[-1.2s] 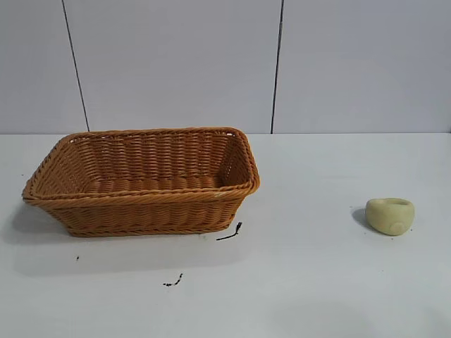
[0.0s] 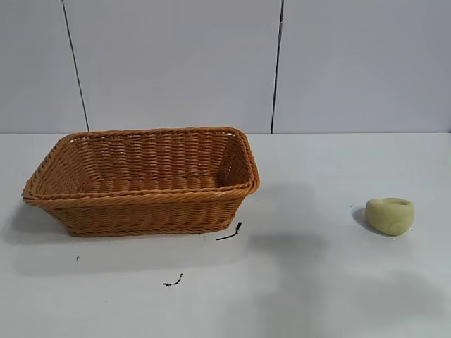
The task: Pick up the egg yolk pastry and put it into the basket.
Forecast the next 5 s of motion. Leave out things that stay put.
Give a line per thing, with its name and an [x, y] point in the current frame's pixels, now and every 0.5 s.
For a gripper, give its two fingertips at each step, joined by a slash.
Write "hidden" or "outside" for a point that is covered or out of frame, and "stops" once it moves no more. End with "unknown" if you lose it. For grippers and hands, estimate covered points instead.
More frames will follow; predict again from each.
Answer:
pale yellow egg yolk pastry: [390, 216] [390, 216] [390, 216] [391, 216] [393, 216] [390, 203] [384, 138] [331, 77] [229, 81] [177, 142] [176, 178]
robot's right gripper: outside [427, 120]/outside [382, 141]/[419, 140] [356, 183]/[391, 181] [354, 209]/[388, 206] [371, 208]/[374, 208] [373, 120]/[376, 120] [327, 53]/[331, 53] [202, 74]/[205, 74] [165, 142]/[168, 141] [150, 161]/[178, 152]

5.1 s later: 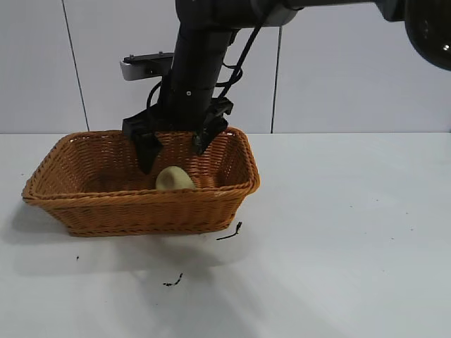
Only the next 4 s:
robot's right gripper: [148, 161]/[180, 151] [144, 89]/[181, 82] [294, 67]/[326, 65] [394, 47]/[431, 47] [425, 10]/outside outside outside stops

